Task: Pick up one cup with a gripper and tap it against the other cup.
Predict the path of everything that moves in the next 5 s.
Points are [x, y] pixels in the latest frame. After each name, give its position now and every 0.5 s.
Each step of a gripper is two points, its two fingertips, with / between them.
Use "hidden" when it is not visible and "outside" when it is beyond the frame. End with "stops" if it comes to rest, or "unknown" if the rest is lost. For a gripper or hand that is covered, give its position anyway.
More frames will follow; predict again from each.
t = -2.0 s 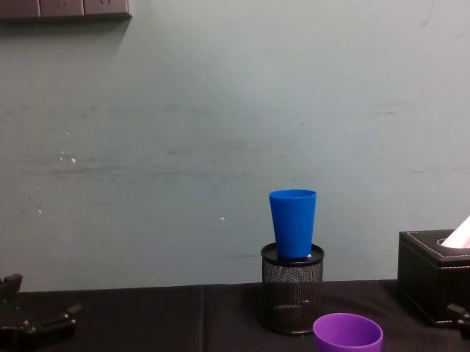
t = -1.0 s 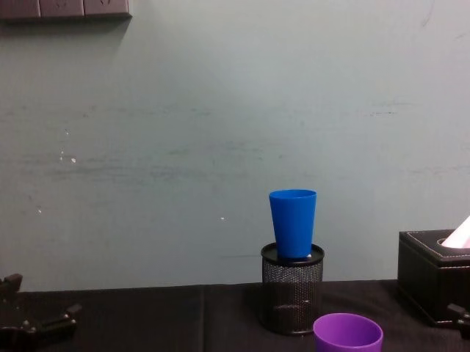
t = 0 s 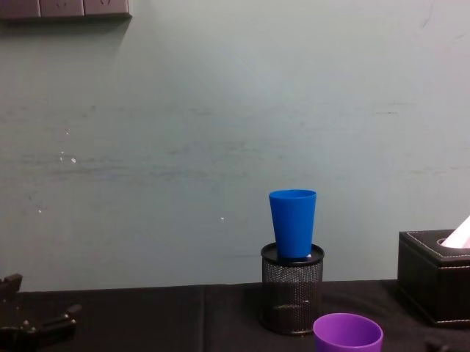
purple plastic cup: [347, 351] [346, 350] [342, 348] [339, 331] [344, 288] [344, 280] stops
right gripper: [378, 351]/[431, 345] [346, 351]/[404, 329] [308, 350]/[364, 330] [305, 326]/[352, 308] [310, 273]/[357, 259] [311, 262]/[358, 249] stops

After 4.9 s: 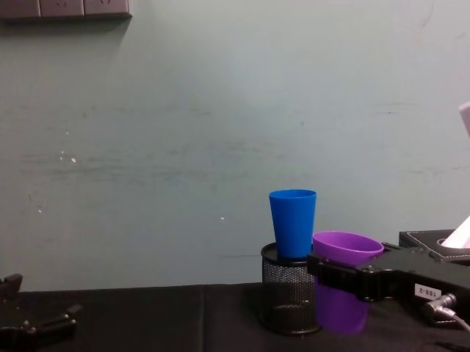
purple plastic cup: [344, 281] [344, 281] [344, 281] [344, 281] [344, 281] [340, 271] [314, 257] [311, 250] [309, 242] [306, 234] [306, 234]
right gripper: [311, 263]/[358, 250] [311, 263]/[358, 250] [311, 263]/[358, 250] [311, 263]/[358, 250] [311, 263]/[358, 250] [305, 254]/[352, 241] [283, 243]/[323, 231] [281, 236]/[320, 225] [280, 229]/[316, 218] [278, 221]/[313, 212] [278, 221]/[313, 212]

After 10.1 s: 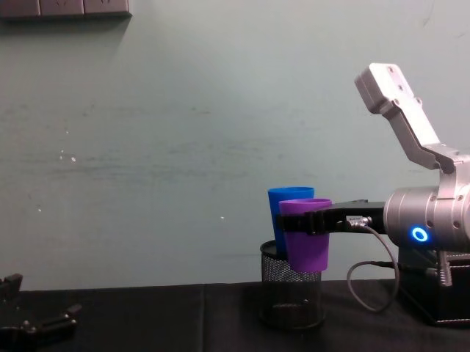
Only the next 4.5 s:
purple plastic cup: [306, 234] [306, 234] [306, 234] [316, 251] [328, 296] [329, 329] [329, 335] [330, 340] stops
right gripper: [278, 221]/[313, 212] [278, 221]/[313, 212] [278, 221]/[313, 212] [284, 238]/[323, 226] [293, 285]/[339, 267] [298, 311]/[349, 290] [304, 288]/[360, 267] [310, 265]/[371, 244] [359, 273]/[420, 250] [408, 281]/[469, 255]

